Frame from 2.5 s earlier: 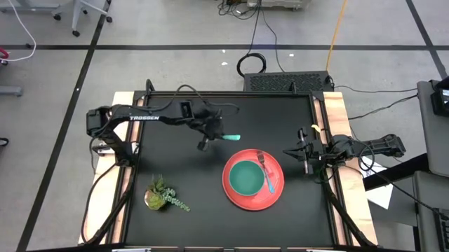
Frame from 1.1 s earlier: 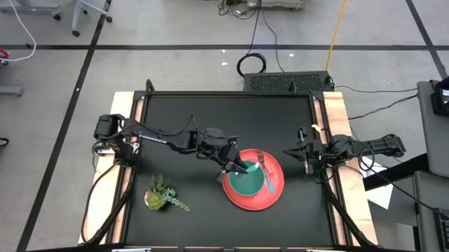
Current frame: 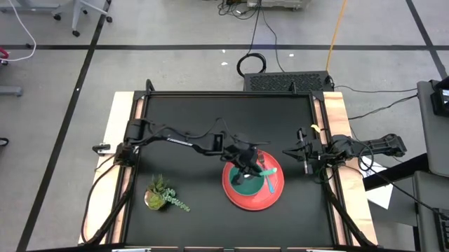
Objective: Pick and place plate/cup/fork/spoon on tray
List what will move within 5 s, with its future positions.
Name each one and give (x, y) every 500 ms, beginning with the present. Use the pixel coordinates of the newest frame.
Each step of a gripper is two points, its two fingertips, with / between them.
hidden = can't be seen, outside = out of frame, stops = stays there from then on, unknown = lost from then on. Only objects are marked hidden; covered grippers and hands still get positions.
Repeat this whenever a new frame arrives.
spoon with mint green handle: (259, 174) (256, 174) (254, 175) (253, 177) (253, 179) (255, 182) (255, 182) (254, 182) (252, 181) stops
left gripper: (260, 176)/(262, 172) (257, 176)/(258, 172) (254, 177)/(256, 173) (253, 179)/(254, 175) (251, 181)/(254, 177) (251, 183)/(253, 179) (251, 183)/(253, 179) (250, 184)/(254, 178) (249, 185)/(255, 174) (246, 184)/(254, 171) (241, 177)/(248, 166)

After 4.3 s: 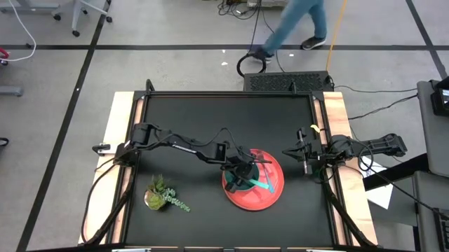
left gripper: (248, 186)/(256, 172) (243, 180)/(250, 168) (238, 172)/(246, 164) (231, 158)/(242, 155) (221, 147)/(231, 145) (208, 148)/(214, 146) (196, 149)/(197, 147) (190, 149)/(190, 147) (189, 149)/(189, 147) (186, 148)/(186, 146) (180, 145)/(180, 143)

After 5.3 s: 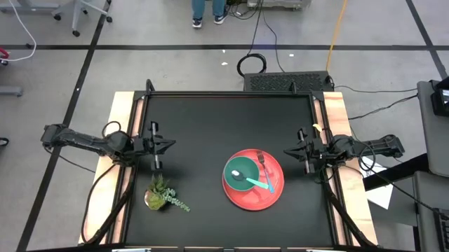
left gripper: (176, 142)/(175, 141) (182, 150)/(182, 148) (173, 139)/(173, 138) (175, 141)/(174, 139) (178, 154)/(178, 153) stops

